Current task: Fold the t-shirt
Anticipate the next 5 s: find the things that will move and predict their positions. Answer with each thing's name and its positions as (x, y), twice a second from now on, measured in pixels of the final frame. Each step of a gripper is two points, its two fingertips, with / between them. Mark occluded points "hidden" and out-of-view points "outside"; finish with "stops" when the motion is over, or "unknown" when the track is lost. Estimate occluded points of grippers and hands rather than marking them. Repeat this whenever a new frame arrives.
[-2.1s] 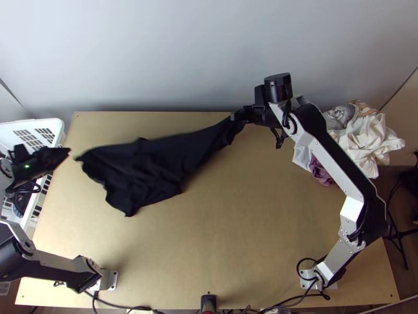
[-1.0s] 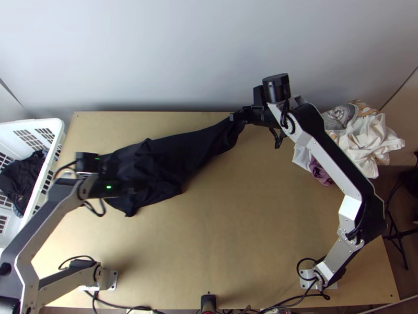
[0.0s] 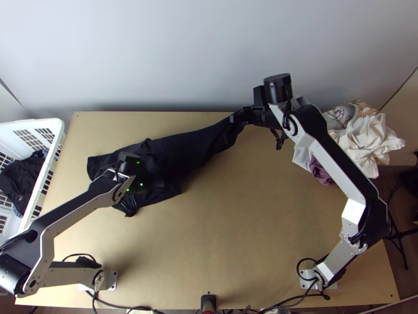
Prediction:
black t-shirt: (158, 165) (154, 154) (150, 143) (165, 123) (189, 103) (219, 145) (207, 162) (196, 179) (189, 187) (189, 176) (189, 161)
robot's left gripper: (154, 182)/(164, 182) (135, 167)/(135, 167) (61, 126)/(61, 126) (47, 105)/(47, 105) (53, 82)/(53, 82) (22, 101)/(22, 101) (39, 174)/(39, 174) (61, 150)/(61, 150) (81, 130)/(81, 130) (103, 112)/(103, 112) (112, 101)/(112, 101)
robot's right gripper: (238, 113)/(238, 113) (238, 112)/(239, 112) (248, 104)/(248, 104) (276, 55)/(276, 55) (313, 28)/(313, 28) outside outside (322, 122)/(322, 122) (264, 120)/(264, 120) (257, 98)/(258, 98) (259, 86)/(259, 86)

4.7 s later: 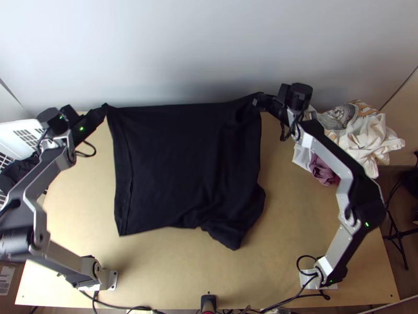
black t-shirt: (187, 167) (189, 157) (190, 167) (191, 177) (191, 178) (191, 179) (191, 179) (191, 179) (191, 179) (191, 178) (191, 175)
robot's left gripper: (108, 107)/(108, 107) (114, 103)/(115, 103) (117, 117)/(118, 117) (118, 135)/(118, 135) (118, 155)/(119, 155) (110, 175)/(123, 173) (113, 198)/(127, 198) (122, 207)/(136, 210) (123, 203)/(137, 206) (122, 204)/(133, 206) (125, 201)/(125, 201)
robot's right gripper: (258, 92)/(259, 92) (260, 88)/(261, 88) (260, 108)/(260, 108) (253, 139)/(253, 139) (250, 165)/(251, 164) (244, 179)/(263, 173) (234, 218)/(251, 207) (234, 240)/(250, 226) (232, 243)/(247, 230) (228, 236)/(241, 226) (232, 217)/(233, 217)

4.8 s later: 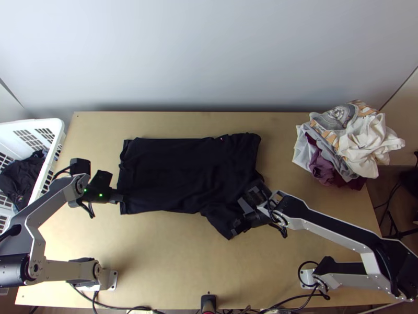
black t-shirt: (191, 178) (190, 170) (188, 162) (188, 157) (190, 157) (191, 158) stops
robot's left gripper: (127, 206)/(127, 206) (118, 173)/(118, 173) (111, 145)/(111, 145) (114, 134)/(114, 134) (126, 142)/(126, 142) (111, 141)/(121, 131) (105, 156)/(115, 147) (116, 161)/(126, 152) (128, 162)/(138, 154) (138, 161)/(139, 161) (131, 150)/(132, 150)
robot's right gripper: (233, 226)/(234, 225) (235, 190)/(235, 190) (244, 152)/(244, 152) (252, 135)/(252, 135) (251, 145)/(251, 145) (243, 147)/(260, 146) (248, 146)/(267, 145) (250, 148)/(270, 147) (253, 146)/(273, 146) (255, 144)/(275, 144) (258, 148)/(278, 148)

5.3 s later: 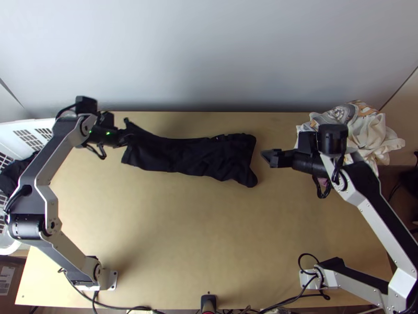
black t-shirt: (194, 156) (204, 155) (212, 155) (218, 157) (223, 159) (226, 161) (225, 161) (225, 160) (220, 157) (221, 150) (246, 126)
robot's left gripper: (138, 143)/(139, 143) (166, 141)/(167, 141) (196, 143)/(197, 143) (217, 146)/(218, 146) (239, 157)/(240, 157) (237, 148)/(256, 152) (201, 126)/(221, 127) (173, 126)/(194, 126) (157, 128)/(178, 128) (152, 134)/(172, 134) (140, 142)/(161, 141)
robot's right gripper: (259, 153)/(278, 153) (262, 162)/(281, 162) (269, 168)/(287, 168) (270, 175)/(287, 175) (271, 181)/(288, 181) (268, 185)/(285, 186) (260, 179)/(275, 183) (243, 172)/(258, 176) (225, 159)/(240, 164) (225, 157)/(227, 158) (251, 121)/(252, 121)

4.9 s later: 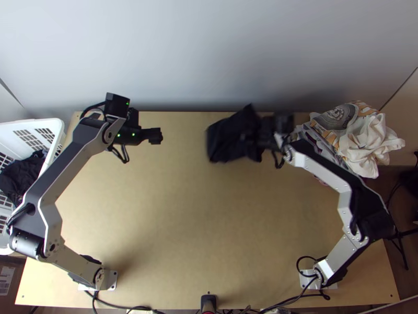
black t-shirt: (235, 136) (290, 85) (335, 89) (369, 98) (359, 120) (356, 125) (356, 125) (356, 125) (357, 126) (354, 128) (352, 128)
robot's left gripper: (142, 140)/(163, 140) (134, 149)/(154, 148) (131, 154)/(151, 152) (131, 159)/(151, 157) (128, 160)/(148, 158) (126, 161)/(146, 159) (125, 160)/(144, 159) (123, 160)/(143, 158) (119, 158)/(138, 156) (113, 158)/(133, 156) (99, 170)/(119, 168)
robot's right gripper: (242, 132)/(244, 132) (291, 80)/(292, 81) (346, 69)/(348, 70) (374, 95)/(376, 96) (356, 125)/(359, 125) (352, 136)/(354, 137) (355, 135)/(357, 136) (339, 135)/(358, 140) (336, 140)/(359, 145) (340, 155)/(365, 159) (292, 177)/(315, 176)

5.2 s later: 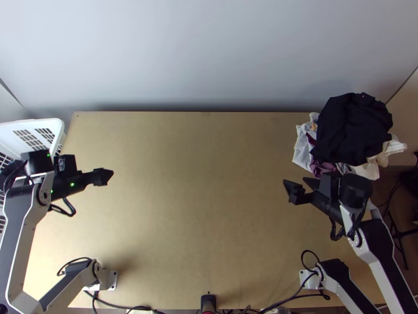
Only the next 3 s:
robot's left gripper: (95, 177)/(114, 174) (87, 177)/(107, 175) (96, 180)/(116, 181) (100, 192)/(122, 196) (101, 194)/(124, 202) (103, 195)/(125, 206) (103, 195)/(125, 206)
robot's right gripper: (281, 181)/(303, 178) (282, 188)/(304, 179) (287, 195)/(310, 185) (284, 201)/(307, 191) stops

